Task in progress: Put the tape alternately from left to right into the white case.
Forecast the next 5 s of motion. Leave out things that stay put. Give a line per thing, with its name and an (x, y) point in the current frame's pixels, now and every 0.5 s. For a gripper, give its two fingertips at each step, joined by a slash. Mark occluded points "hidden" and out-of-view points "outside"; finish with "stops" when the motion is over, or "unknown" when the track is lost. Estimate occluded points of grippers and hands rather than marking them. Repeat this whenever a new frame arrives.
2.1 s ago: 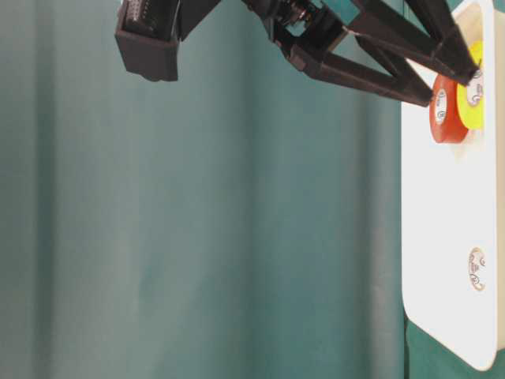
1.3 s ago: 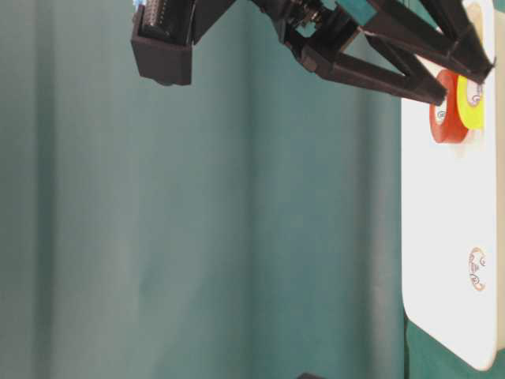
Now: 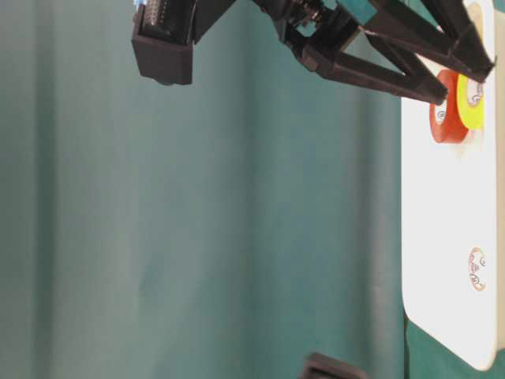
black tape roll: hidden hidden hidden (427, 327) (411, 290) (410, 266) (421, 266) (448, 261) stops
robot's left gripper: outside outside outside (392, 320)/(393, 319) (386, 291)/(387, 289) (397, 271)/(399, 270) (398, 273)/(400, 271) (391, 279)/(409, 263) (385, 288)/(403, 275) (380, 287)/(402, 284) (404, 303)/(435, 320)
robot's right gripper: (479, 86)/(439, 107) (479, 86)/(439, 107) (480, 85)/(440, 106) (482, 86)/(441, 107) (498, 83)/(454, 105) stops

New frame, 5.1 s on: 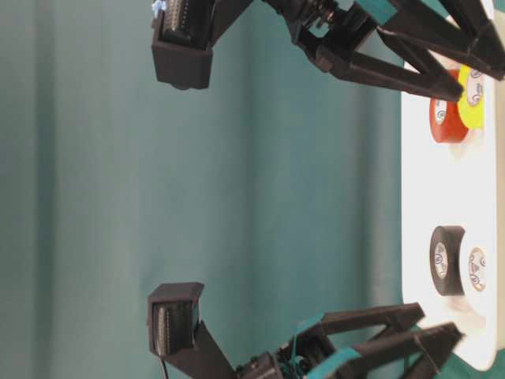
robot's left gripper: (410, 307)/(443, 327) (430, 319)/(471, 351) (432, 321)/(473, 353) (435, 322)/(476, 355) (434, 322)/(474, 353) (435, 322)/(474, 353) (437, 323)/(477, 356) (437, 323)/(477, 356) (437, 324)/(477, 356) (438, 324)/(479, 357) (440, 325)/(482, 360)
robot's right gripper: (498, 83)/(454, 105) (497, 84)/(454, 106) outside/(477, 91) outside outside outside outside outside outside outside (455, 79)/(441, 87)

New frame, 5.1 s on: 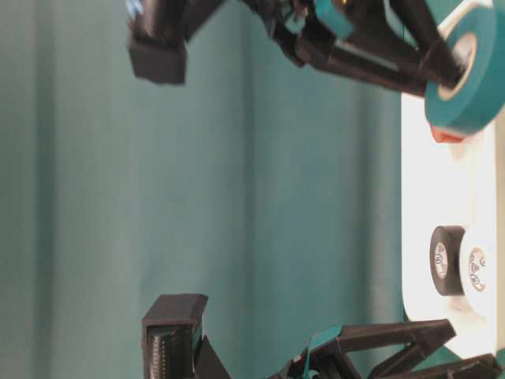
green tape roll: (469, 72) (443, 121) (416, 169) (423, 178) (428, 177) (441, 175) (448, 176) stops
robot's left gripper: (440, 326)/(482, 361) (441, 326)/(484, 363) (442, 327)/(485, 364) (442, 326)/(484, 363) (442, 327)/(485, 364) (442, 327)/(485, 364) (442, 327)/(485, 364) (441, 325)/(484, 362) (438, 321)/(480, 357) (453, 308)/(498, 341) (457, 264)/(503, 288)
robot's right gripper: (447, 95)/(434, 101) (413, 163)/(402, 161) (397, 181)/(389, 177) (403, 194)/(395, 189) (409, 191)/(401, 186) (421, 191)/(395, 175) (407, 186)/(384, 172) (390, 159)/(366, 155) (398, 107)/(370, 117) (414, 25)/(383, 53) (418, 10)/(387, 40)

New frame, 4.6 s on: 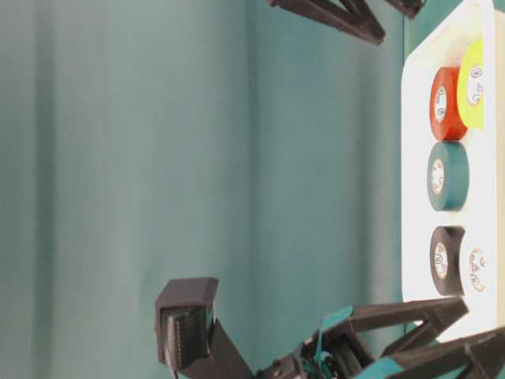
blue tape roll: hidden hidden hidden hidden hidden hidden hidden hidden hidden (480, 192) (453, 194)
robot's left gripper: (453, 303)/(498, 334) (458, 251)/outside (485, 192)/outside (497, 171)/outside outside outside outside outside outside (485, 187)/(490, 188) (458, 192)/(462, 192)
robot's right gripper: (412, 17)/(381, 47) (419, 9)/(388, 40) (428, 1)/(396, 33) outside/(401, 29) outside/(403, 28) outside/(403, 28) outside/(409, 23) outside/(411, 21) outside/(411, 21) outside/(415, 18) outside/(415, 18)

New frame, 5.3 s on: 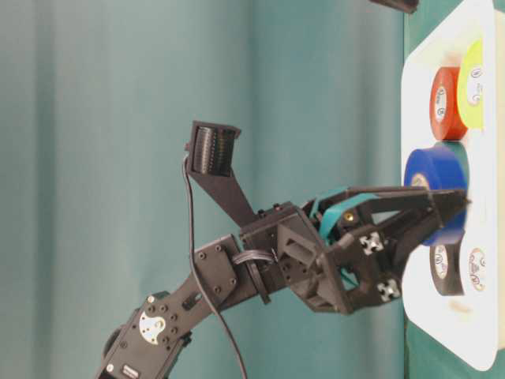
blue tape roll: (436, 196) (426, 171) (437, 172) (473, 182) stops
robot's left gripper: (435, 192)/(439, 193) (430, 168)/(433, 169) (443, 169)/(447, 169) (425, 163)/(471, 171) (421, 167)/(467, 176) (437, 172)/(495, 200) (490, 207)/outside (503, 218)/outside (458, 212)/outside (431, 233)/(487, 265) (405, 259)/(452, 293)
robot's right gripper: outside/(414, 18) outside/(415, 18) outside/(414, 18) outside/(415, 17) outside/(415, 17) outside/(415, 17) outside/(413, 19) outside/(423, 11) outside/(412, 12) outside outside

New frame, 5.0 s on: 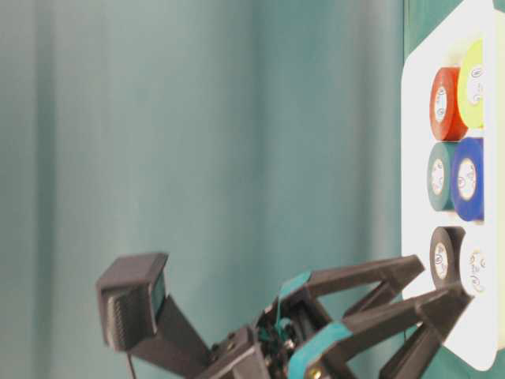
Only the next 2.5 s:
robot's left gripper: (404, 259)/(451, 294) (375, 286)/(414, 325) (365, 324)/(403, 373) outside outside outside

